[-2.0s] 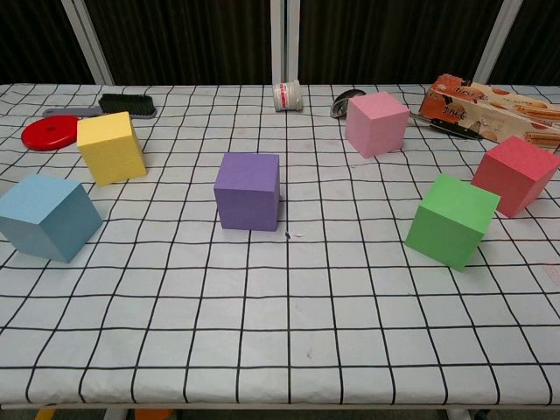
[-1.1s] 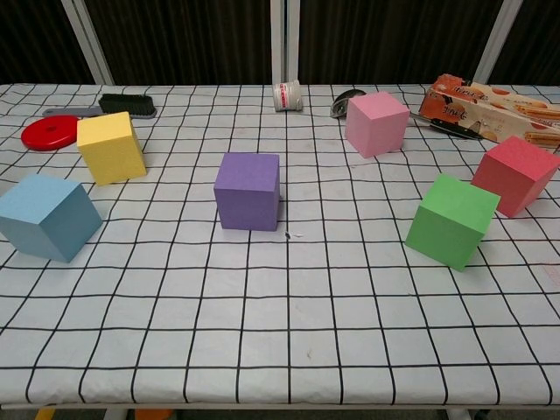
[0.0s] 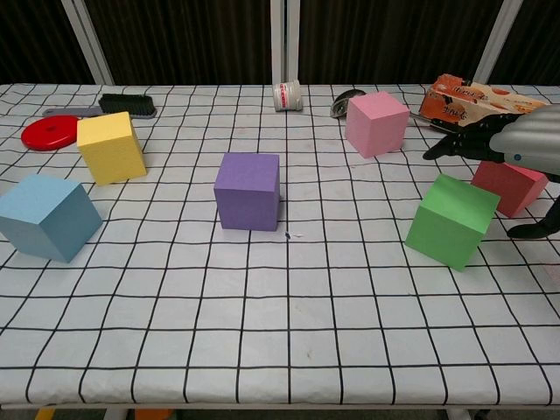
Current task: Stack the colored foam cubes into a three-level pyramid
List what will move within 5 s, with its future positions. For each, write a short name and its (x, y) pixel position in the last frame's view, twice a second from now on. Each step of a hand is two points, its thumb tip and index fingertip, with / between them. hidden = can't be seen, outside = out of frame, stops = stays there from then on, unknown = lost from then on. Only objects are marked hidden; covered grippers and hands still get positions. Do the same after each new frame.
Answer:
green foam cube: (452, 220) (450, 220) (424, 145) (366, 156) (317, 167) (305, 176) (302, 178) (300, 187) stops
purple foam cube: (248, 191) (248, 191) (248, 191) (248, 191) (239, 193) (236, 194) stops
right robot hand: (509, 233)/(425, 157) (479, 231)/(405, 161) (451, 157)/(406, 66) (384, 163)/(348, 84) (329, 173)/(302, 99) (314, 182)/(290, 109) (305, 184)/(285, 112) (299, 192)/(279, 111) (324, 177)/(282, 99) (347, 174)/(293, 102) (331, 183)/(278, 117)

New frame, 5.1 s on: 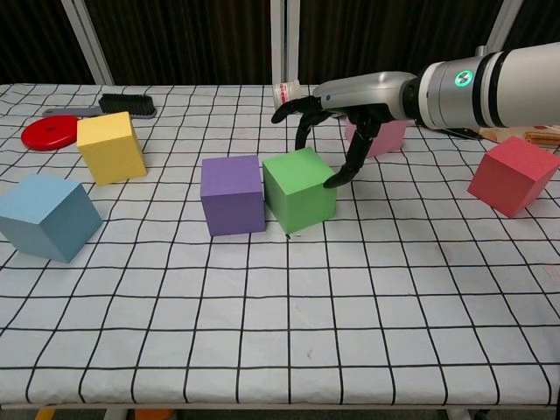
green foam cube: (300, 189) (291, 187) (292, 183) (285, 180) (283, 183) (283, 186) (283, 190) (278, 189) (273, 189) stops
purple foam cube: (233, 195) (228, 197) (227, 197) (227, 197) (225, 200) (224, 200) (224, 200) (222, 200) (217, 201) stops
right robot hand: (326, 185)/(274, 121) (315, 182)/(268, 113) (314, 180)/(273, 108) (305, 179)/(268, 104) (303, 182)/(266, 107) (303, 185)/(267, 110) (302, 190)/(267, 114) (295, 188)/(262, 113) (290, 187)/(259, 113) (289, 191)/(258, 115) (305, 181)/(274, 98)

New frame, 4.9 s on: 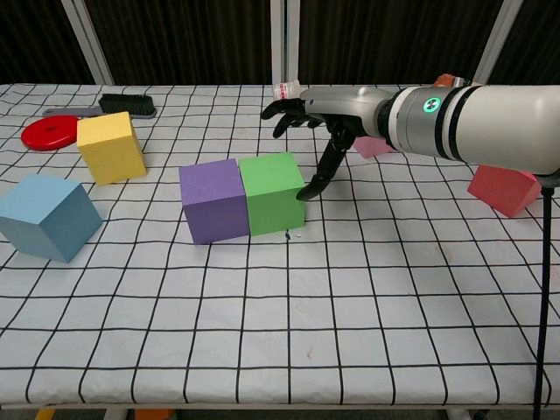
light blue foam cube: (46, 217) (46, 217) (46, 217) (46, 217) (46, 217) (53, 195) (90, 191) (121, 197) (136, 199) (144, 203) (157, 205)
right robot hand: (298, 197)/(263, 116) (331, 115)/(321, 25) (404, 58)/(403, 1) (440, 47)/(437, 0) (444, 56)/(442, 0) (452, 73)/(448, 0) (464, 85)/(457, 7) (475, 83)/(466, 8) (480, 82)/(471, 7) (481, 87)/(475, 11) (485, 91)/(479, 18)
left robot hand: outside outside (0, 214)/(8, 129) (0, 238)/(37, 162) (19, 230)/(72, 160) (33, 205)/(61, 144) (79, 199)/(98, 139) (112, 206)/(128, 146) (130, 207)/(142, 150) (138, 211)/(145, 153) (153, 213)/(161, 154)

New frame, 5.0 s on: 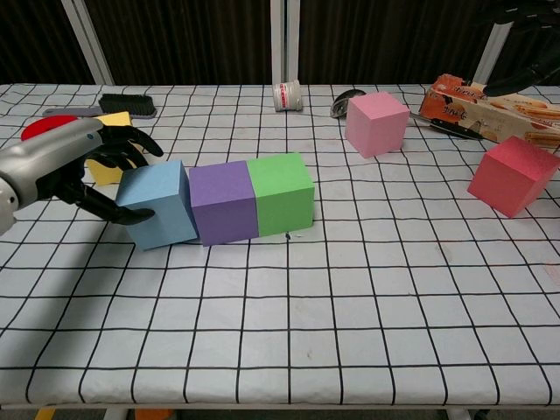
green foam cube: (281, 193) (302, 197) (319, 200) (326, 201) stops
purple foam cube: (224, 202) (244, 203) (260, 204) (265, 204) stops
light blue foam cube: (157, 205) (178, 205) (194, 204) (200, 202) (202, 205) (203, 205) (206, 207) (203, 205) stops
right robot hand: (485, 91)/(479, 18) (496, 91)/(488, 21) (506, 91)/(494, 24) (507, 93)/(496, 25) (508, 95)/(497, 29) (514, 87)/(506, 21) (533, 66)/(529, 0) (536, 60)/(534, 0) (539, 58)/(536, 0) (536, 61)/(534, 0) (535, 66)/(534, 0)
left robot hand: (153, 213)/(161, 154) (174, 214)/(183, 154) (192, 213)/(204, 153) (198, 212)/(213, 152) (199, 215)/(215, 156) (202, 216)/(217, 156) (205, 218)/(220, 153) (199, 217)/(219, 144) (136, 207)/(155, 132) (115, 190)/(129, 120) (143, 200)/(161, 125)

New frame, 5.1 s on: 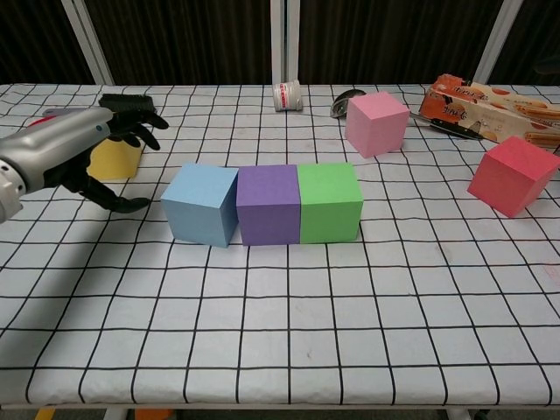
right robot hand: (535, 67)/(534, 0) (543, 72)/(541, 0) (535, 79)/(529, 5) (496, 96)/(483, 18) (394, 140)/(375, 44) (307, 180)/(286, 92) (278, 194)/(254, 107) (273, 200)/(248, 113) (269, 203)/(246, 122) stops
left robot hand: (149, 202)/(167, 126) (167, 207)/(185, 125) (125, 199)/(140, 115) (41, 180)/(50, 93) outside outside outside outside outside outside outside

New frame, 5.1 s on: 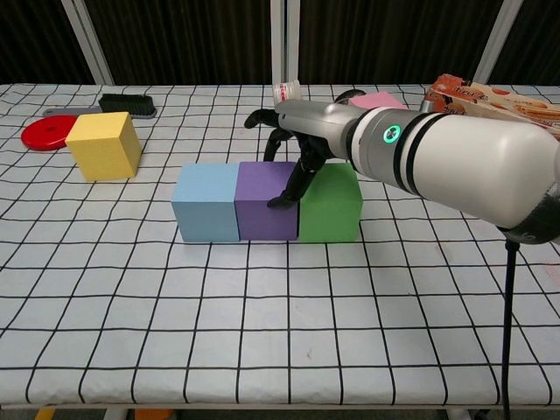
right robot hand: (269, 204)/(247, 124) (267, 204)/(245, 125) (265, 206)/(244, 128) (288, 202)/(260, 120) (326, 194)/(288, 105) (343, 211)/(303, 129) (335, 207)/(298, 127) (330, 205)/(295, 125) (326, 207)/(291, 129) (329, 198)/(294, 118) (335, 182)/(299, 95)

